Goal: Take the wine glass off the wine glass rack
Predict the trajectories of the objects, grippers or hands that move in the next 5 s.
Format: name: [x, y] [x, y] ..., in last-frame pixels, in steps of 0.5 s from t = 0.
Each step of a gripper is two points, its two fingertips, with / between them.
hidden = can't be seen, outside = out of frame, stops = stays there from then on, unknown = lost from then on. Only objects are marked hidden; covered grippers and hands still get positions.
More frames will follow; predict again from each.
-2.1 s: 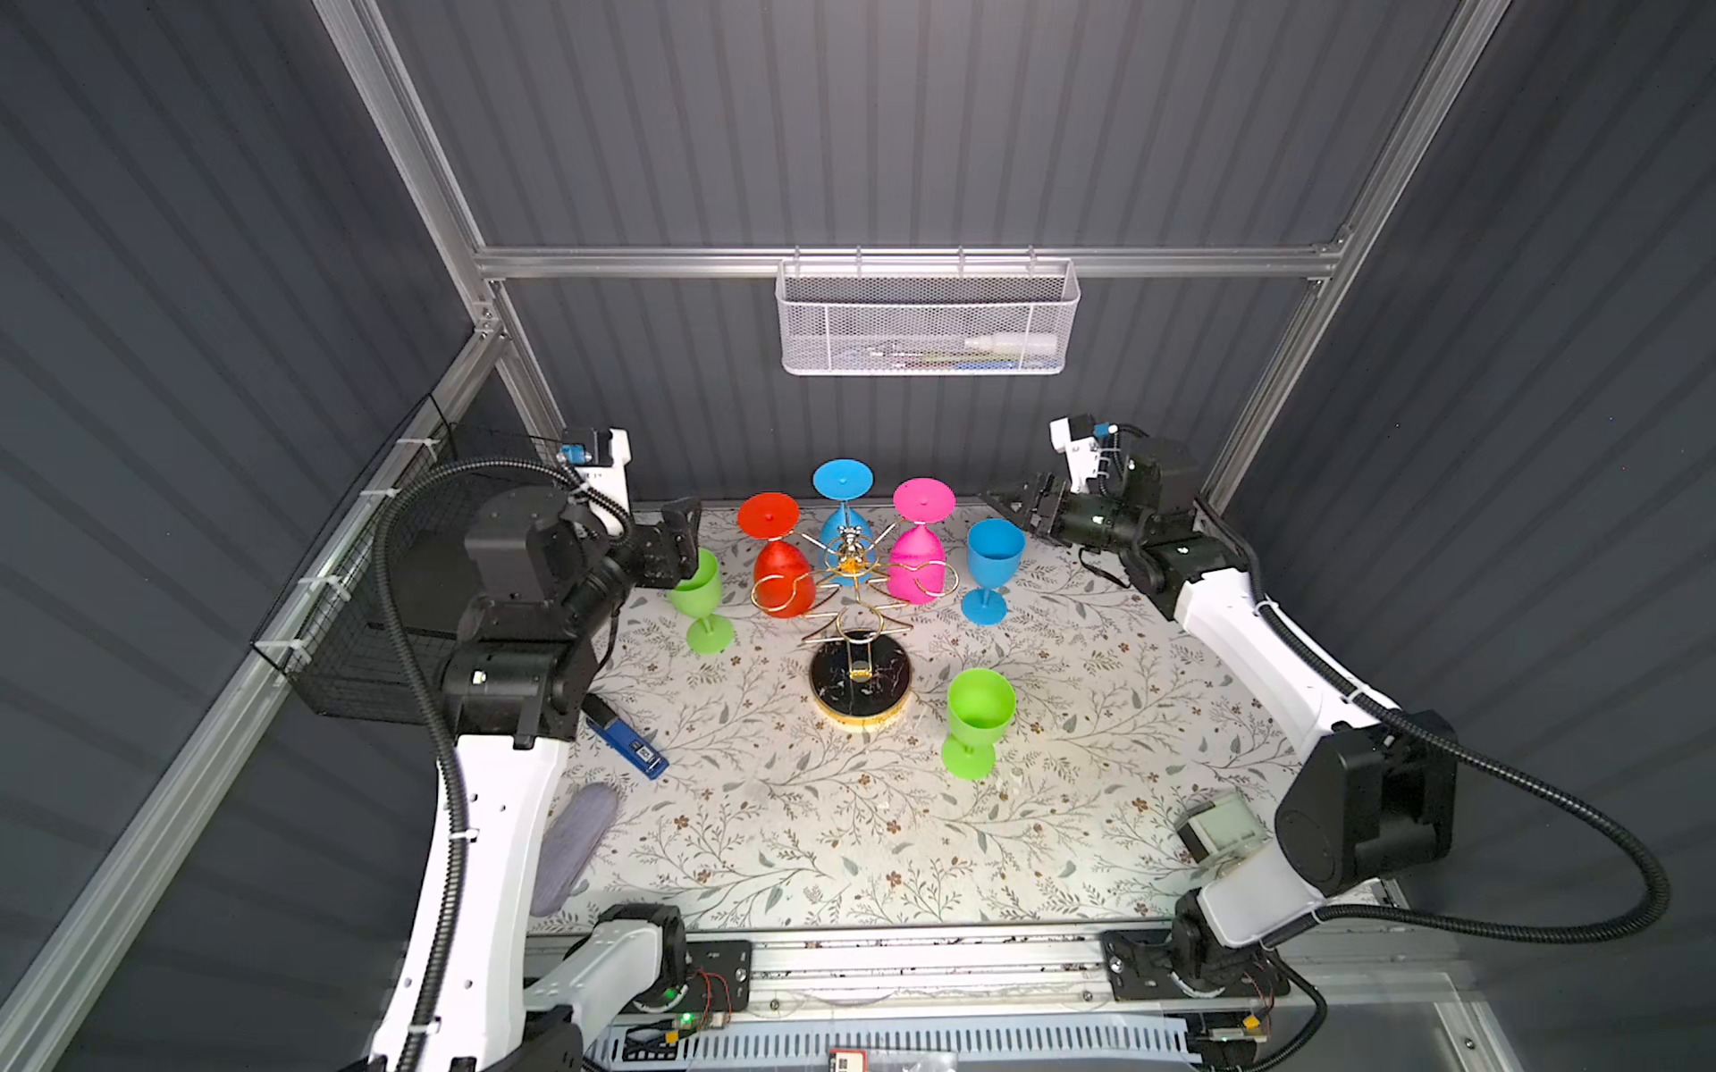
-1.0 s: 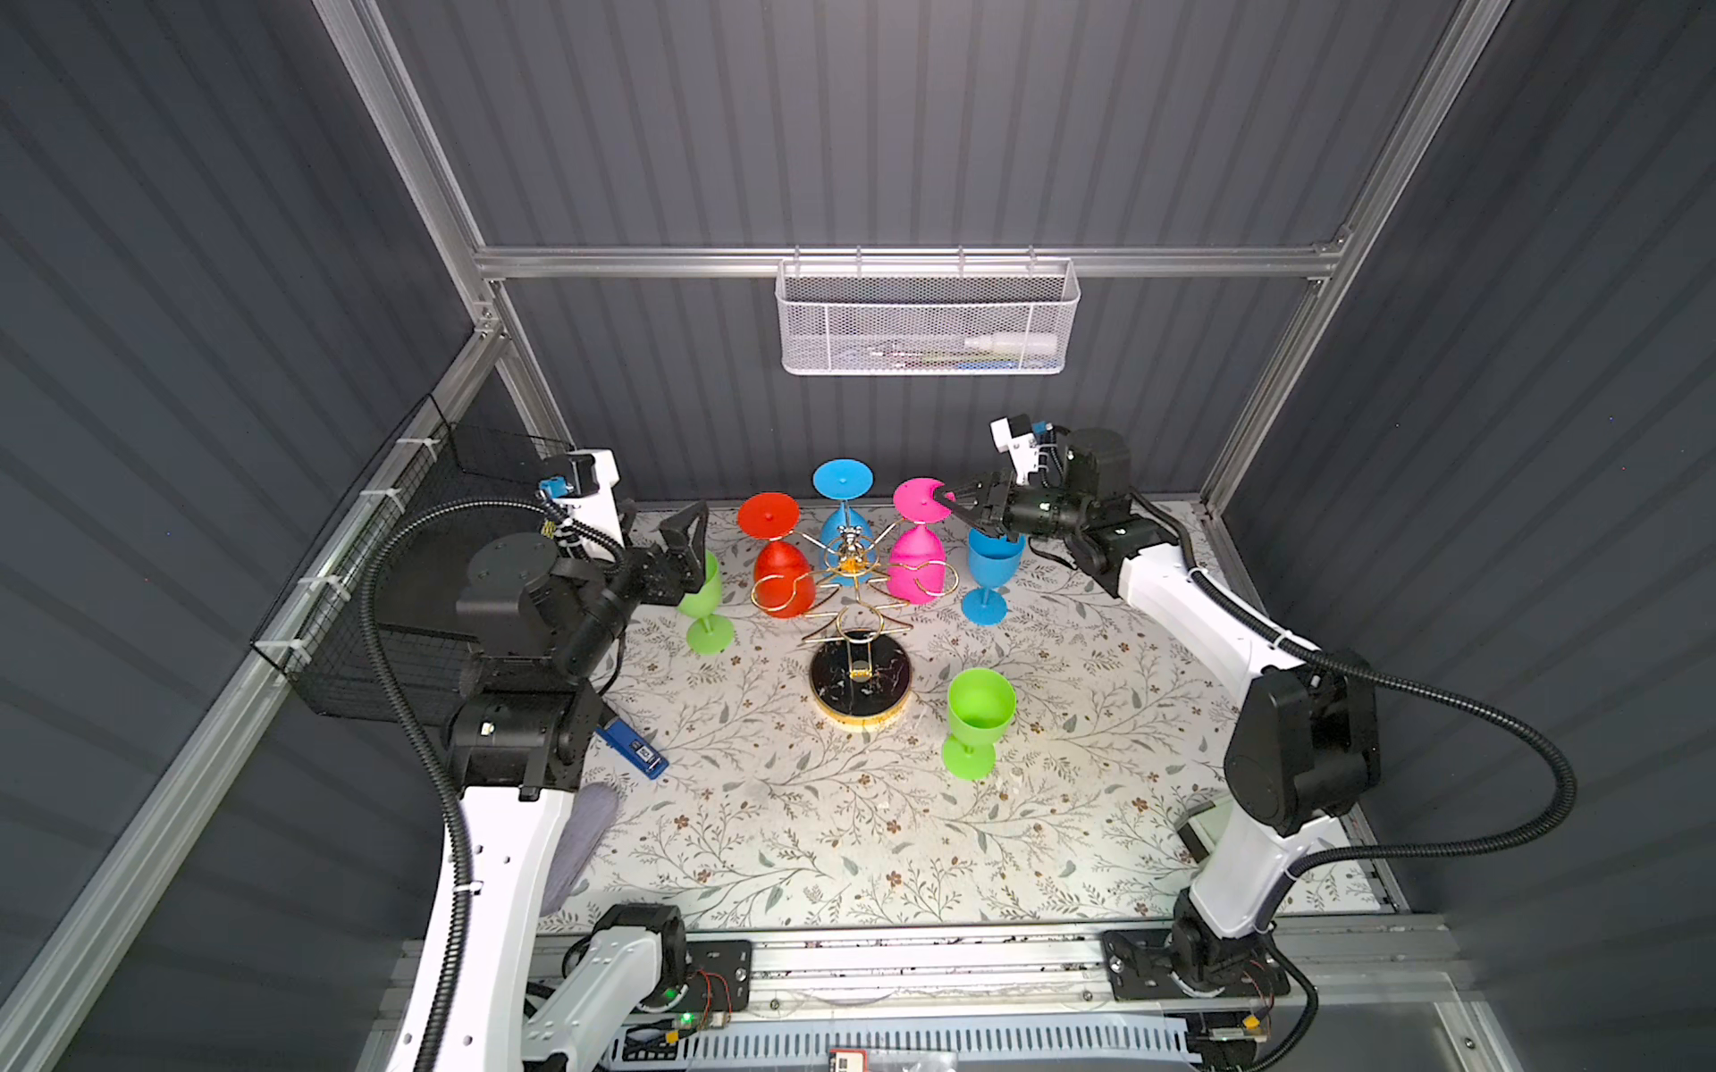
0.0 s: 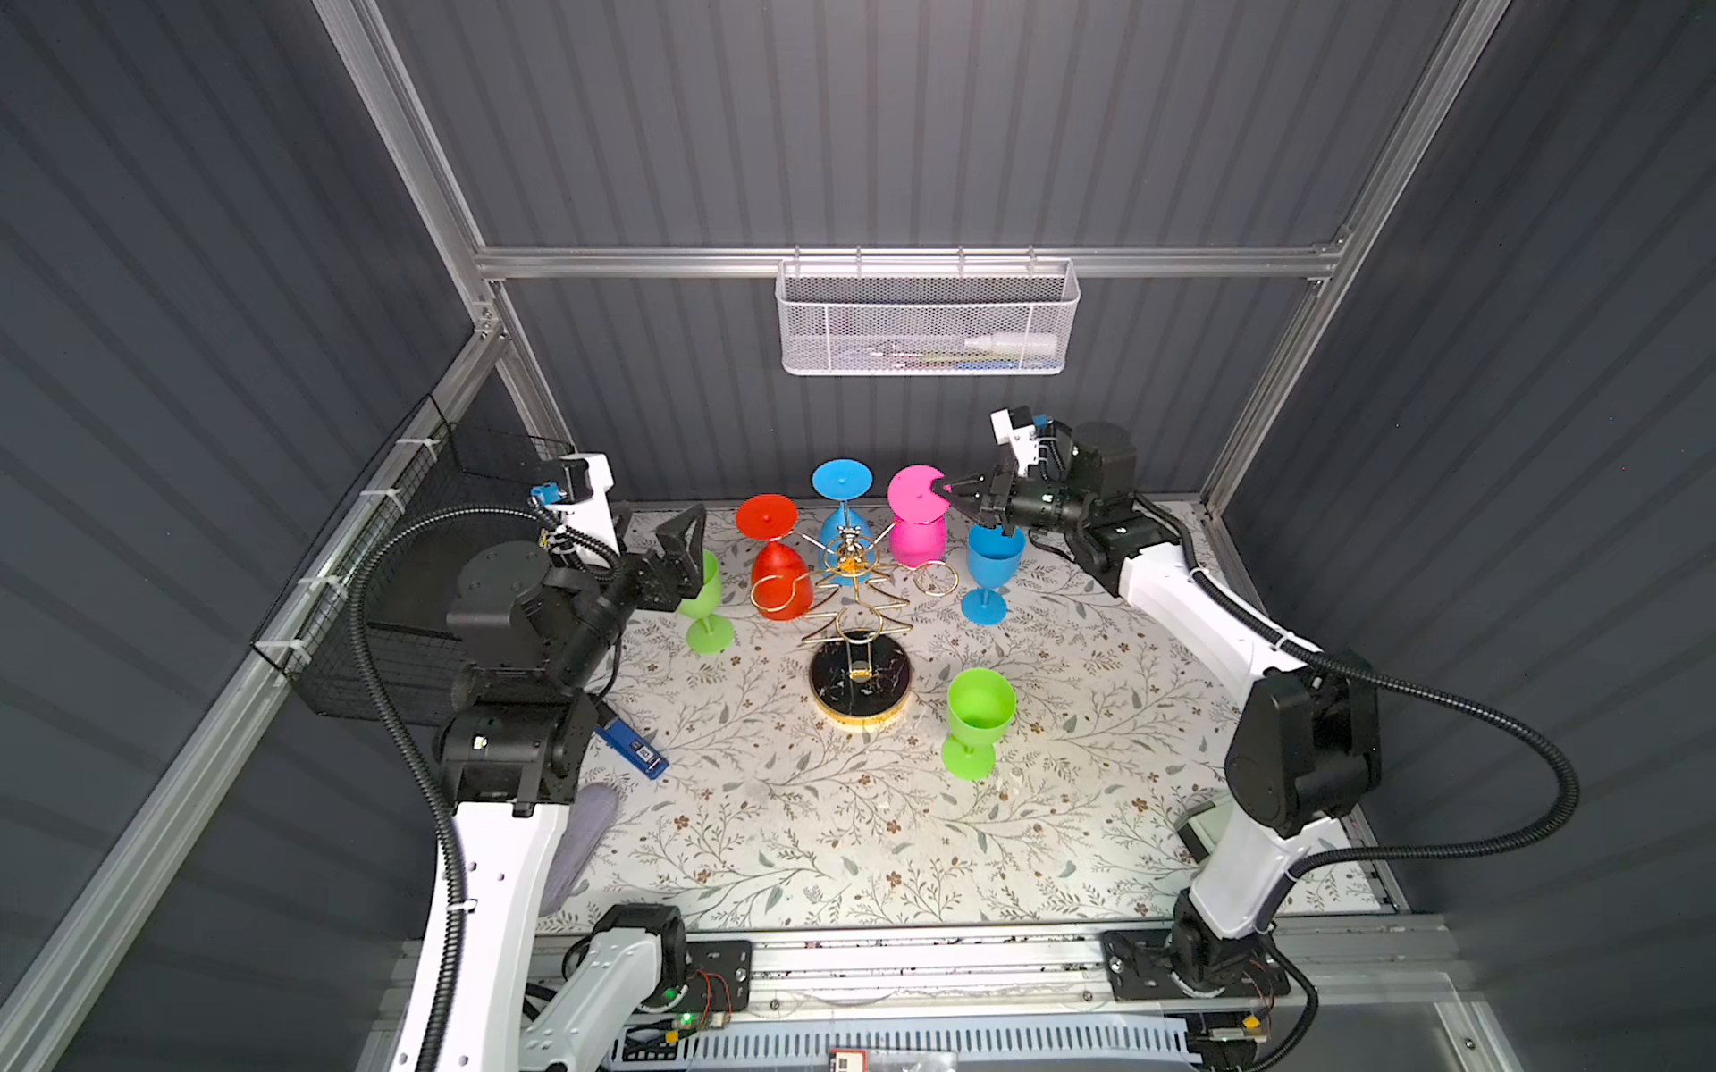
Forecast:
pink wine glass: [920, 517] [912, 519] [912, 528] [920, 536] [922, 544] [938, 552] [995, 536] [1027, 469] [978, 447] [936, 455] [917, 461]
robot's left gripper: [633, 507]/[702, 510] [631, 507]/[702, 509] [630, 508]/[702, 510] [636, 516]/[706, 513] [637, 513]/[706, 508] [638, 514]/[707, 507] [673, 504]/[727, 495] [759, 484]/[781, 488] [844, 497]/[853, 506] [853, 481]/[846, 492] [850, 479]/[840, 496]
robot's right gripper: [931, 487]/[931, 488] [924, 487]/[924, 488] [927, 499]/[928, 500] [934, 505]/[934, 506] [934, 515]/[934, 516] [949, 522]/[950, 523] [1008, 511]/[1009, 512] [1062, 461]/[1062, 461] [1045, 439]/[1043, 438] [1005, 454]/[1003, 452] [987, 457]/[985, 456]

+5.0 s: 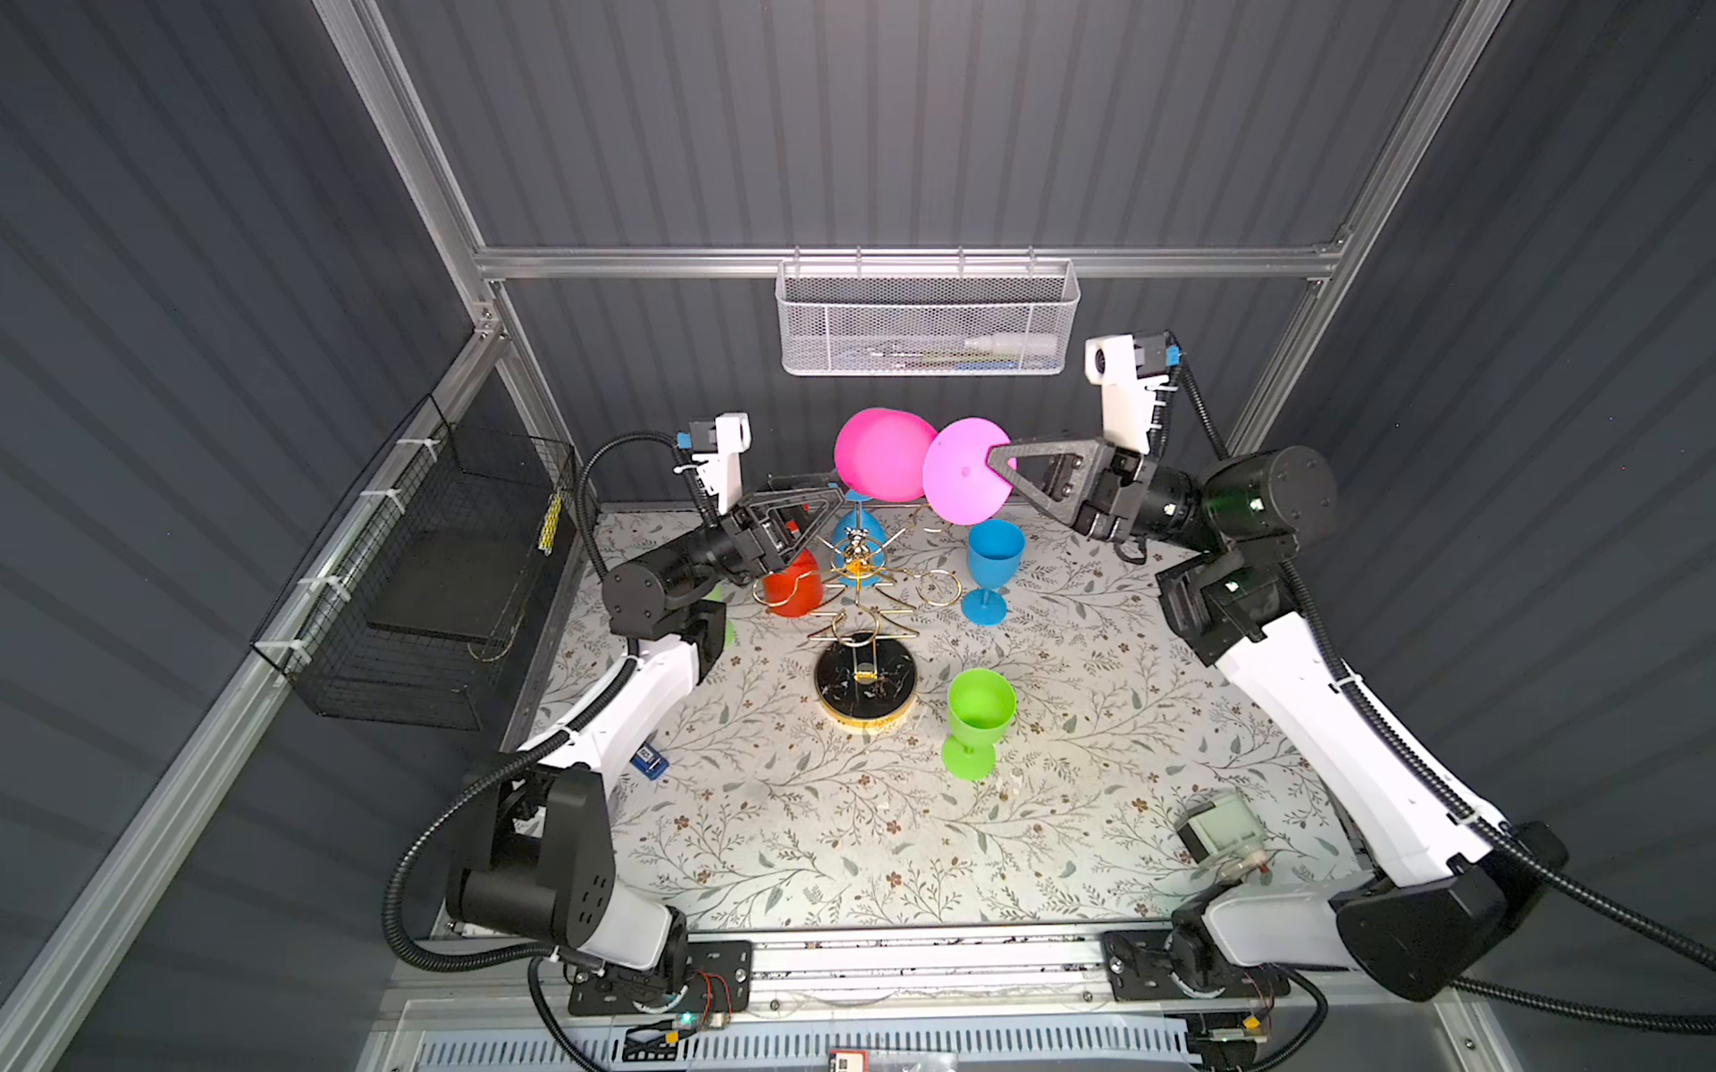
pink wine glass: [917, 461] [909, 464] [901, 466] [904, 464] [896, 453] [863, 431] [815, 425] [742, 428] [668, 523] [643, 632] [697, 667]
robot's left gripper: [850, 479]/[840, 496] [847, 477]/[839, 492] [839, 477]/[834, 487] [830, 466]/[825, 472] [816, 462]/[815, 463] [796, 444]/[796, 444] [789, 437]/[789, 437] [737, 409]/[738, 410] [659, 526]/[662, 526] [652, 615]/[654, 615] [709, 634]/[710, 634]
robot's right gripper: [987, 457]/[985, 456] [964, 465]/[962, 464] [978, 465]/[976, 463] [983, 470]/[971, 462] [996, 452]/[979, 444] [994, 457]/[973, 450] [1017, 463]/[1001, 458] [1024, 484]/[1044, 471] [1028, 502]/[1066, 493] stops

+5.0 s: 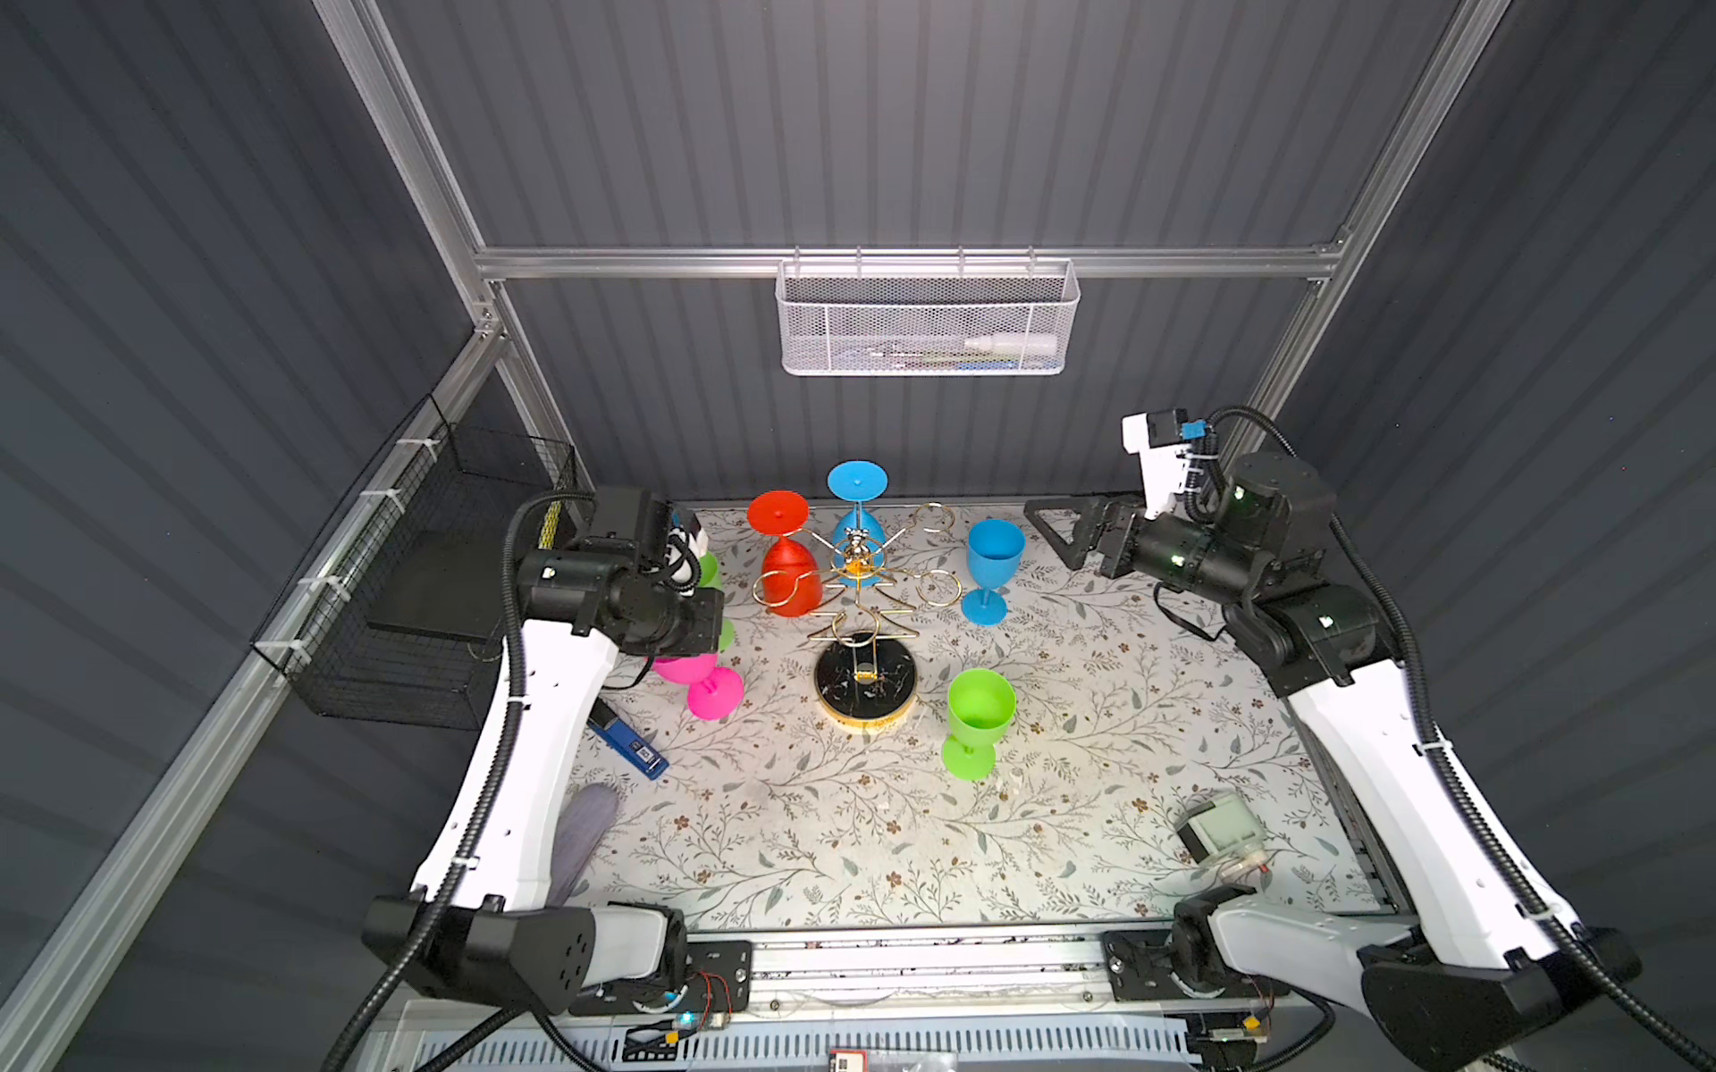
robot's left gripper: [709, 634]/[710, 634] [728, 630]/[729, 630] [732, 626]/[734, 625] [729, 634]/[745, 631] [719, 617]/[747, 613] [681, 574]/[720, 563] [732, 534]/[760, 519] [753, 515]/[765, 506] [749, 512]/[763, 502] [752, 519]/[771, 504] [762, 503]/[764, 501]

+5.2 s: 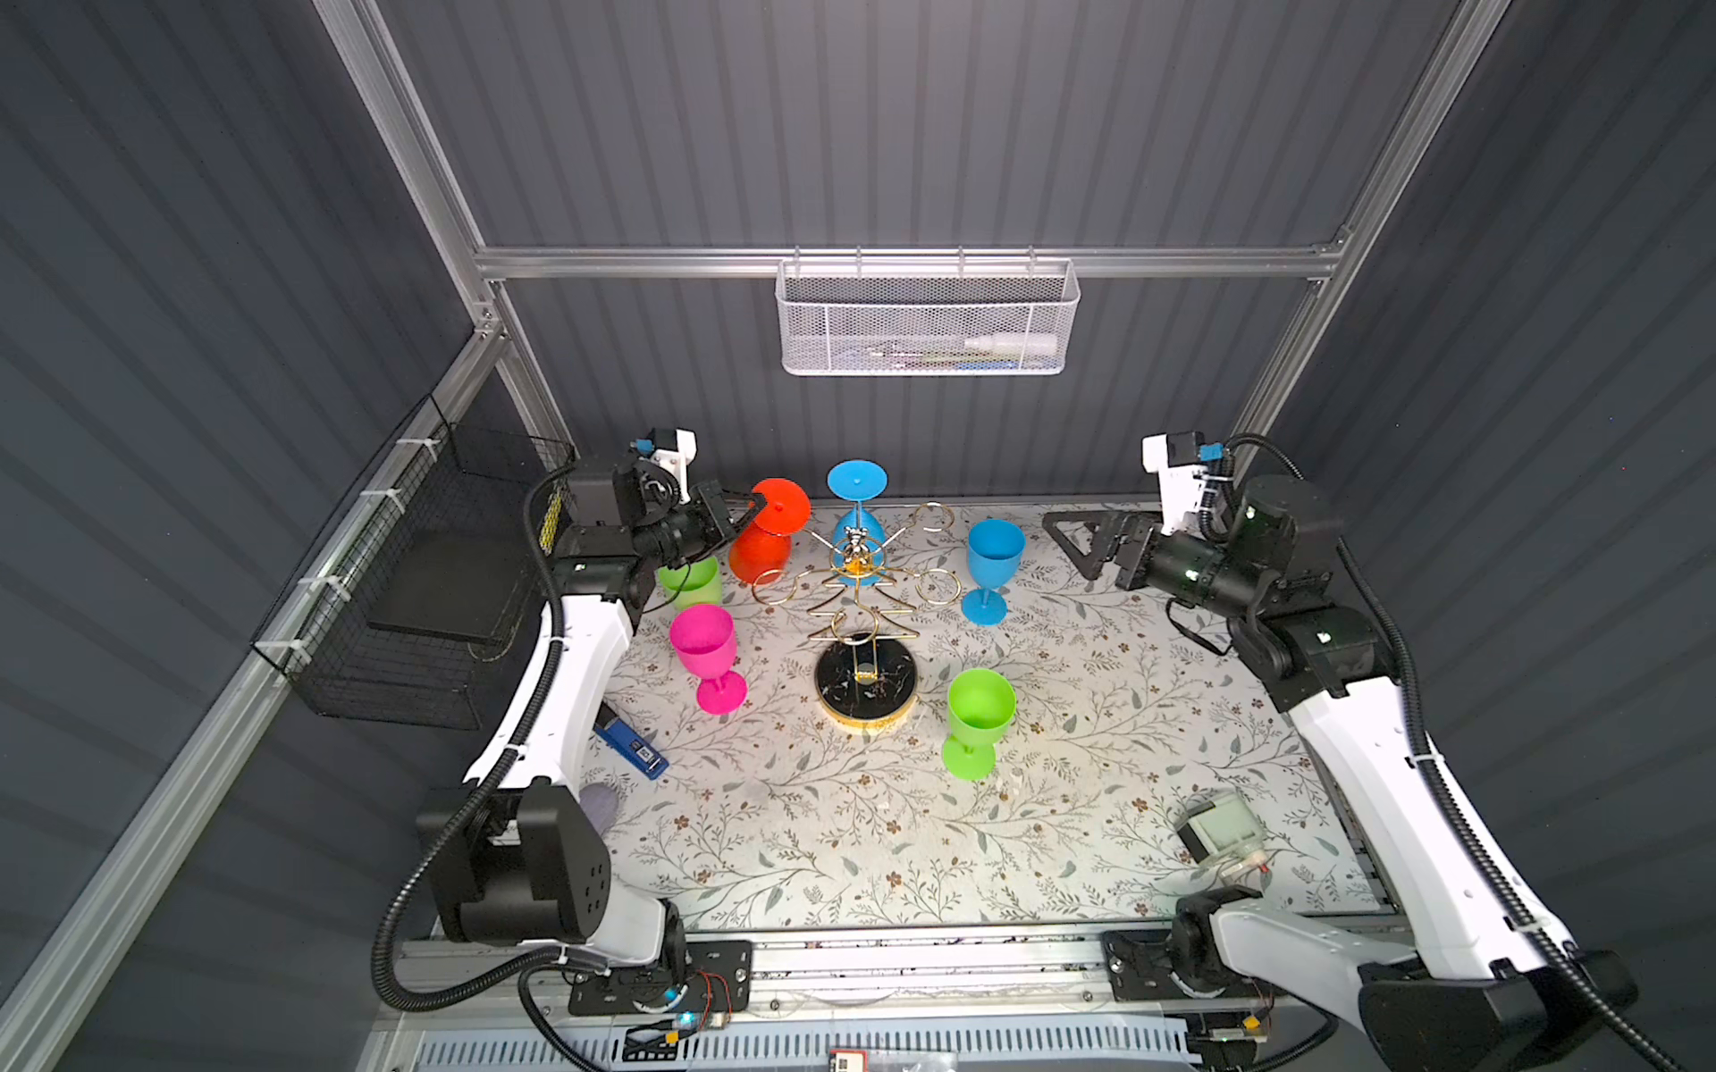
red wine glass: [767, 533] [765, 533] [767, 534] [785, 538] [803, 529] [782, 501] [758, 464] [809, 460] [849, 465] [868, 471] [894, 452]
robot's left gripper: [761, 501]/[762, 500] [758, 502]/[760, 501] [762, 502]/[763, 501] [783, 507]/[784, 506] [798, 502]/[799, 501] [783, 473]/[784, 473] [754, 444]/[756, 443] [793, 445]/[795, 446] [838, 459]/[839, 460] [862, 468]/[864, 469] [864, 465]/[865, 465]
robot's right gripper: [1046, 519]/[1085, 519] [1046, 518]/[1085, 519] [1047, 517]/[1085, 518] [1047, 516]/[1085, 518] [1047, 517]/[1085, 518] [1047, 517]/[1085, 518] [1043, 511]/[1078, 512] [986, 497]/[991, 484] [936, 487]/[933, 475] [903, 483]/[900, 476] [896, 477]/[896, 477]

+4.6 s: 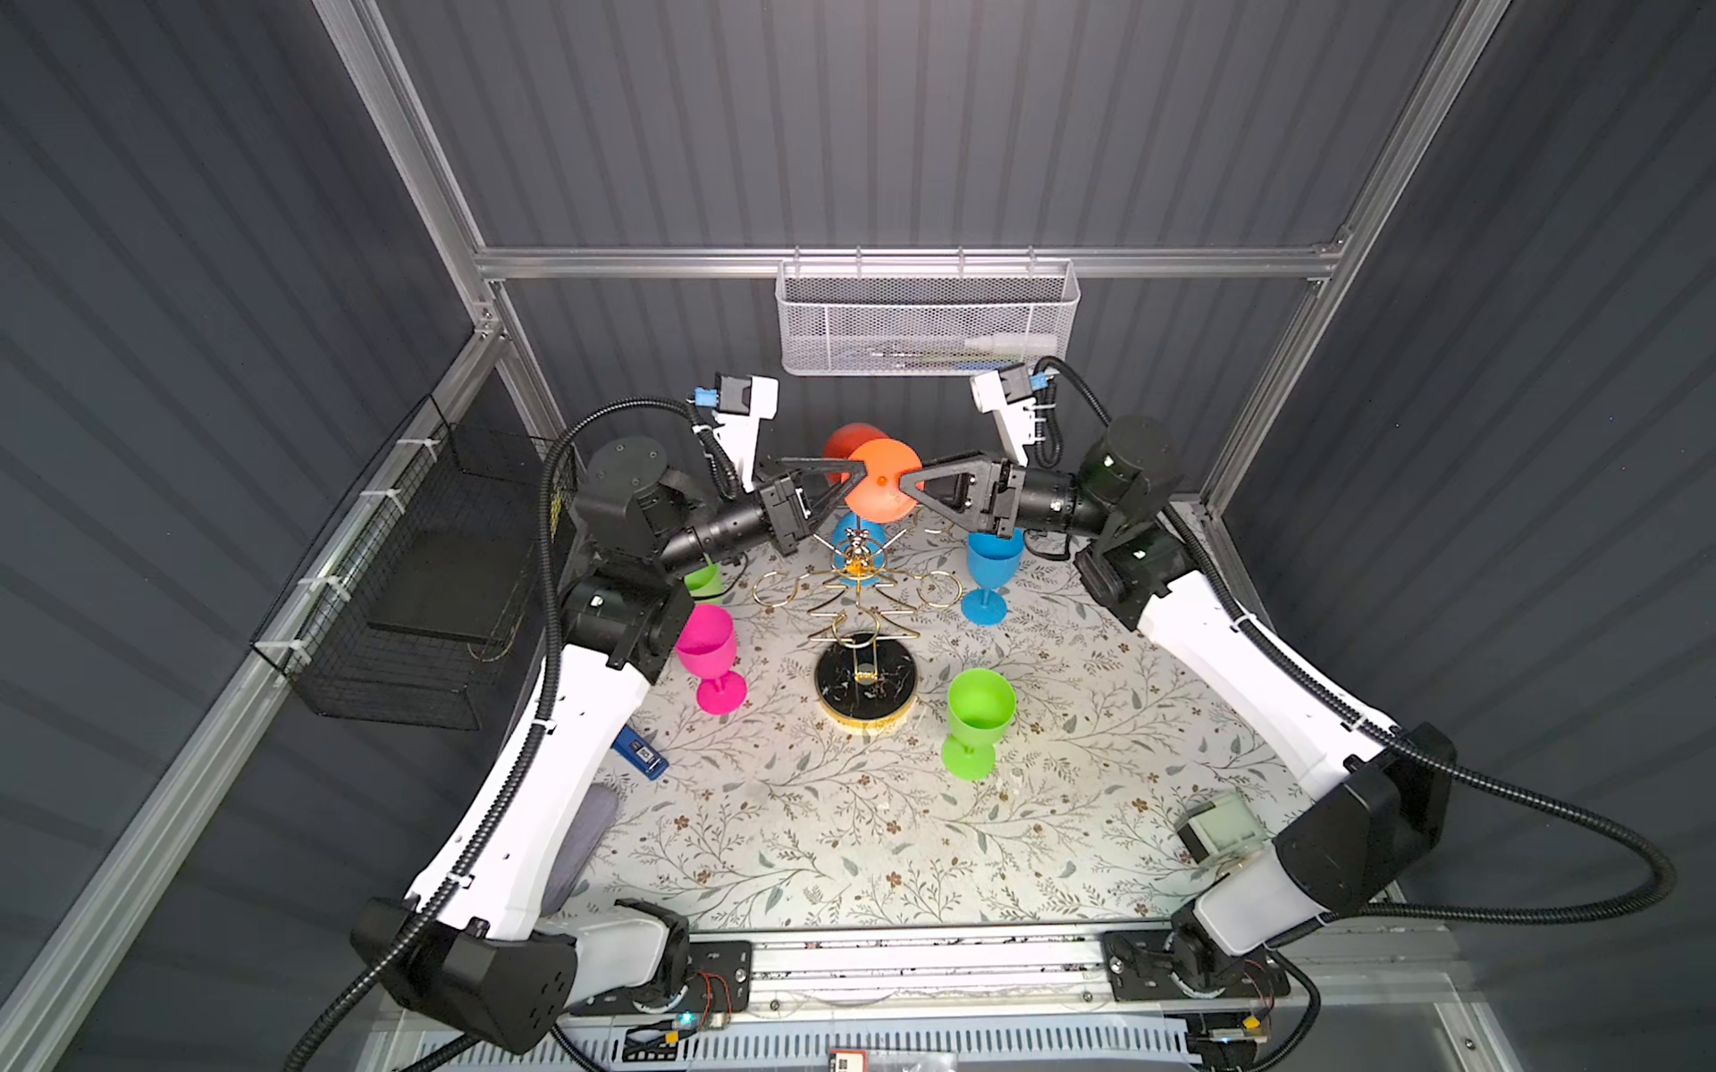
red wine glass: [871, 472] [899, 447] [927, 422] [946, 403] [932, 408] [917, 415] [912, 421] [910, 427] [903, 438] [889, 452] [884, 458]
robot's left gripper: [863, 468]/[864, 468] [864, 464]/[865, 465] [820, 454]/[850, 467] [771, 430]/[776, 429] [835, 422]/[826, 433] [844, 422]/[835, 433] [843, 418]/[834, 431] [822, 426]/[818, 445] [803, 436]/[839, 482] [810, 451]/[850, 511] [832, 432]/[874, 499]
robot's right gripper: [899, 484]/[896, 478] [896, 476]/[896, 476] [928, 446]/[927, 446] [1015, 424]/[1013, 423] [988, 433]/[986, 431] [979, 440]/[977, 439] [976, 448]/[974, 447] [974, 450]/[972, 448] [958, 448]/[957, 447] [942, 454]/[941, 454] [928, 465]/[926, 464]

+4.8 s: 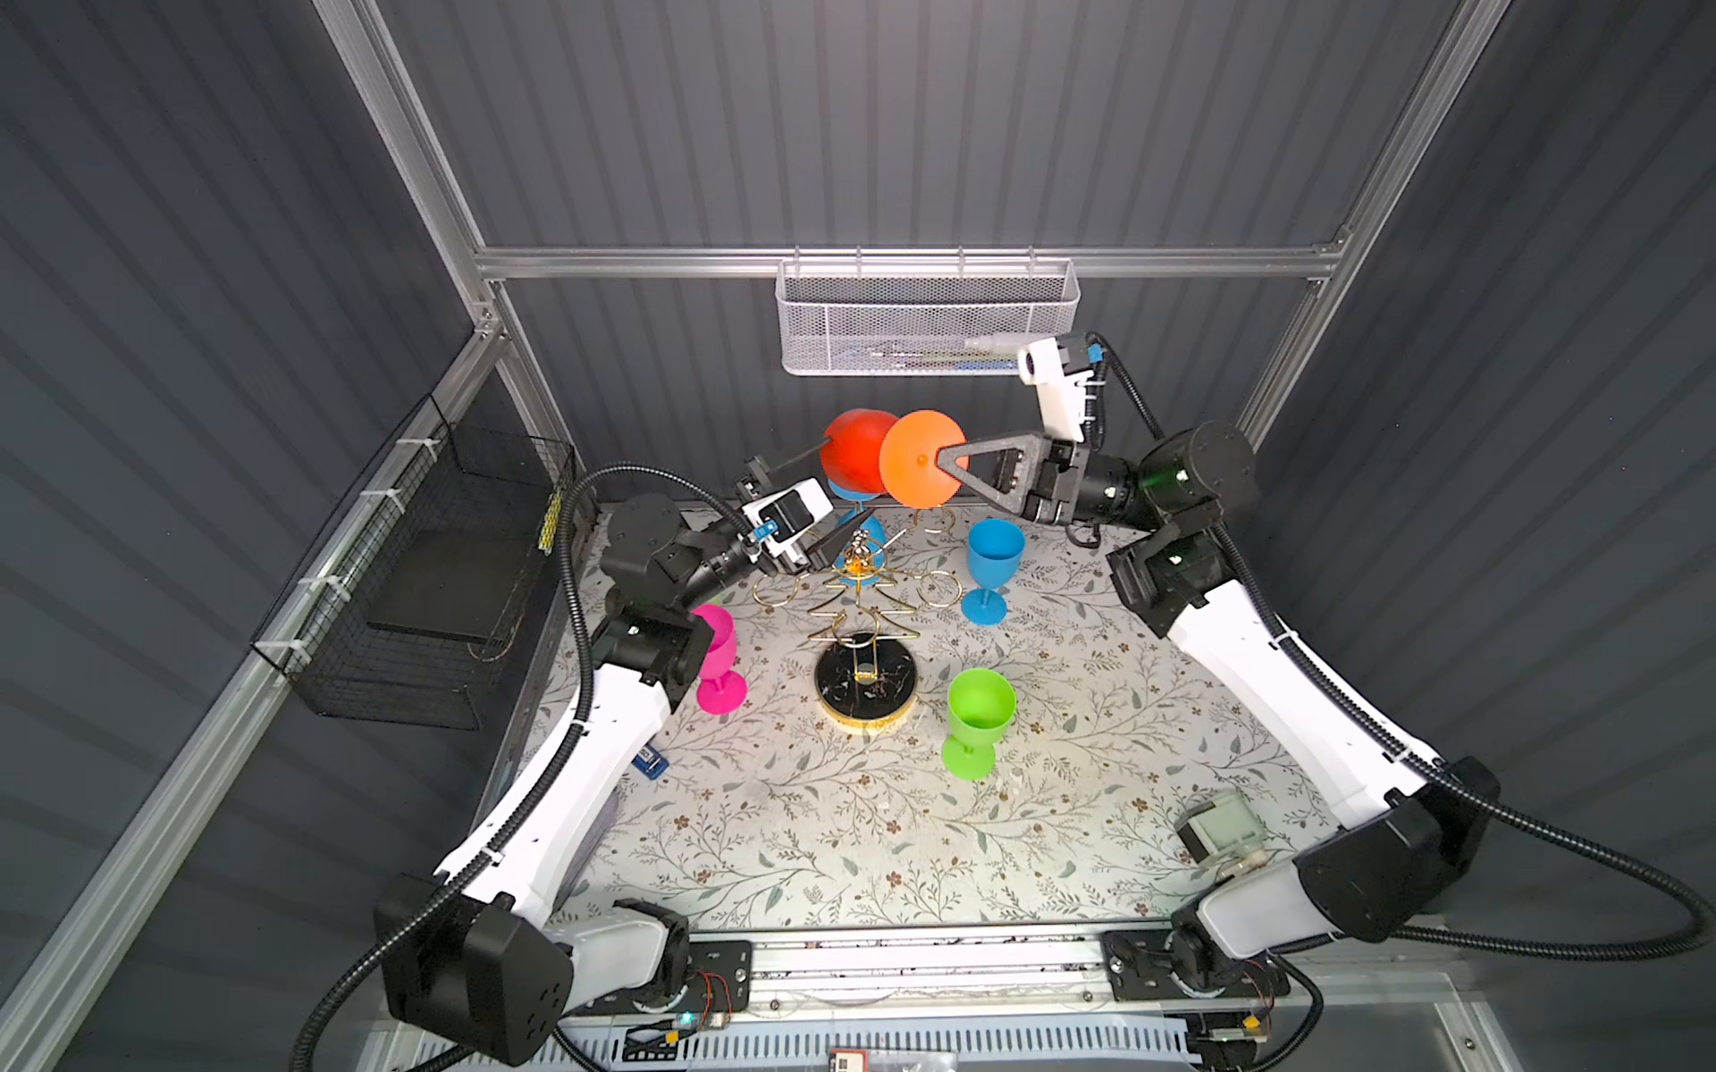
red wine glass: [888, 456] [877, 464] [866, 472] [866, 472] [864, 457] [855, 430] [843, 442] [831, 478] [823, 505] stops
robot's left gripper: [832, 442]/[872, 508] [831, 429]/[876, 498] [835, 421]/[880, 490] [839, 429]/[876, 486] [831, 436]/[867, 489] [813, 421]/[849, 470] [789, 465]/[826, 504] [779, 523]/[816, 555] [776, 543]/[812, 572] stops
robot's right gripper: [935, 460]/[934, 460] [924, 467]/[923, 466] [917, 475]/[916, 474] [918, 474]/[917, 474] [937, 465]/[921, 465] [980, 463]/[997, 456] [977, 500]/[1017, 483] [917, 500]/[955, 471] [877, 476]/[908, 449] [866, 465]/[886, 446] [870, 450]/[878, 443]

